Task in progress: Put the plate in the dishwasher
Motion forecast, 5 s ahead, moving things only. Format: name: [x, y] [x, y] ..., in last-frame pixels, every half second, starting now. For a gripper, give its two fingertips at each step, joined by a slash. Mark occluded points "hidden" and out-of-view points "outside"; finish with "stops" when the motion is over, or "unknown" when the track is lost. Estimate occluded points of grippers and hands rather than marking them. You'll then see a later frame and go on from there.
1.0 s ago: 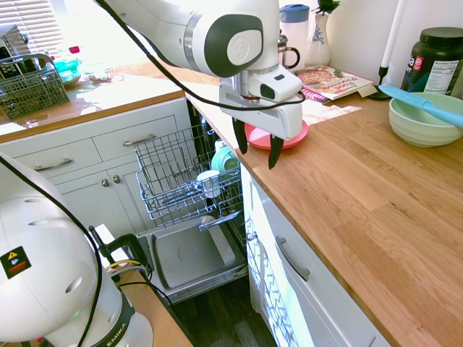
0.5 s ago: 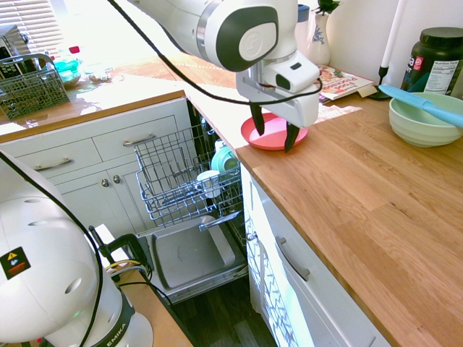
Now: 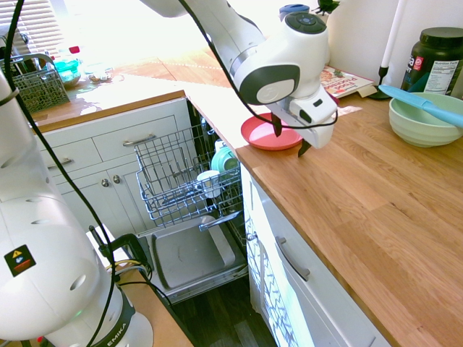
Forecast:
red plastic plate: [275, 132] [274, 131] [274, 131] [268, 131] [261, 130] [240, 63] [166, 77] [172, 121] [166, 146] [163, 152] [161, 155]
robot gripper: [278, 137]/[299, 157] [276, 137]/[295, 154] [275, 138]/[291, 151] [278, 138]/[288, 147] [282, 138]/[285, 143] [262, 48]/[265, 51] [173, 51]/[176, 52] [172, 97]/[176, 97] [165, 122]/[169, 122] [159, 129]/[163, 129] [155, 133]/[160, 132]

